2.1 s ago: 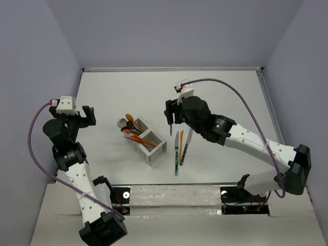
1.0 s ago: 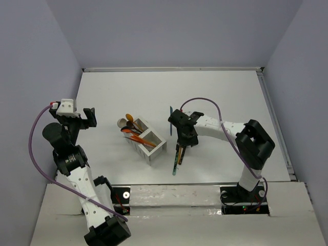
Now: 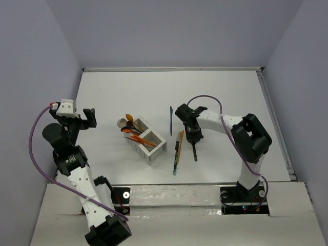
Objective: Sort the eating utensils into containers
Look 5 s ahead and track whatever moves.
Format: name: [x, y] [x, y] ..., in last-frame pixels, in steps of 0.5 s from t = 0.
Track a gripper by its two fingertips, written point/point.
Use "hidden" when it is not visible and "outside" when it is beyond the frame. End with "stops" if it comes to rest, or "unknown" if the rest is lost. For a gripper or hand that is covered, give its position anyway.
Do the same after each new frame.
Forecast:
steel knife with dark handle: [193, 142] [181, 103] [138, 123] [139, 131] [140, 138] stops
blue plastic knife: [171, 120] [171, 120] [171, 120] [171, 120] [171, 120] [171, 120] [171, 120] [174, 120] [170, 118] [144, 115] [139, 132]
robot's left gripper: [72, 107]/[93, 108] [73, 107]/[93, 108] [77, 113]/[95, 112] stops
robot's right gripper: [193, 143]/[194, 143] [182, 109]/[183, 108] [137, 127]/[137, 126] [144, 137]/[144, 136] [146, 131]/[152, 121] [169, 104]/[184, 101] [168, 120]/[178, 117] [174, 119]/[174, 119] [180, 114]/[180, 114] [144, 114]/[144, 114] [140, 133]/[140, 133]

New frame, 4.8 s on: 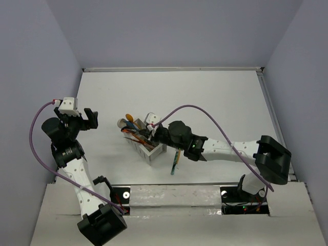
blue plastic knife: [139, 130] [139, 134] [141, 137] stops
orange plastic knife: [181, 147] [181, 147] [181, 147] [181, 147] [181, 147] [181, 147] [181, 147] [183, 147] [186, 145] [173, 107] [146, 123]
robot's left gripper: [78, 110]/[97, 111] [78, 111]/[97, 111] [74, 112]/[92, 112] [67, 131]/[87, 132] stops
robot's right gripper: [139, 131]/[139, 131] [141, 136]/[141, 136] [144, 133]/[149, 125] [170, 123]/[180, 120] [179, 146]/[186, 145] [181, 147]/[183, 147] [180, 146]/[183, 146] [181, 145]/[184, 145] [186, 142]/[186, 142] [181, 105]/[181, 105] [140, 127]/[140, 127]

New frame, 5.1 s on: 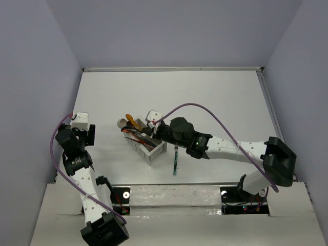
orange plastic knife: [140, 129] [143, 135] [143, 138] [142, 139] [142, 139] [142, 139] [142, 139] [142, 139] [142, 139] [142, 139] [142, 143]
steel knife with green handle: [176, 153] [176, 153] [176, 153] [176, 153] [176, 153] [177, 151] [183, 143] [161, 133] [144, 126] [147, 132] [148, 130]
robot's left gripper: [66, 132]/[87, 132] [66, 131]/[87, 132] [67, 131]/[87, 132] [67, 132]/[87, 133] [68, 132]/[88, 133] [67, 131]/[87, 132] [67, 131]/[87, 133] [73, 108]/[93, 112] [80, 116]/[100, 120] stops
robot's right gripper: [141, 130]/[141, 130] [145, 139]/[145, 139] [154, 126]/[164, 118] [178, 153]/[186, 152] [174, 156]/[181, 155] [173, 155]/[175, 155] [183, 144]/[183, 144] [157, 97]/[157, 97] [142, 127]/[142, 127] [146, 137]/[148, 133] [167, 104]/[183, 96]

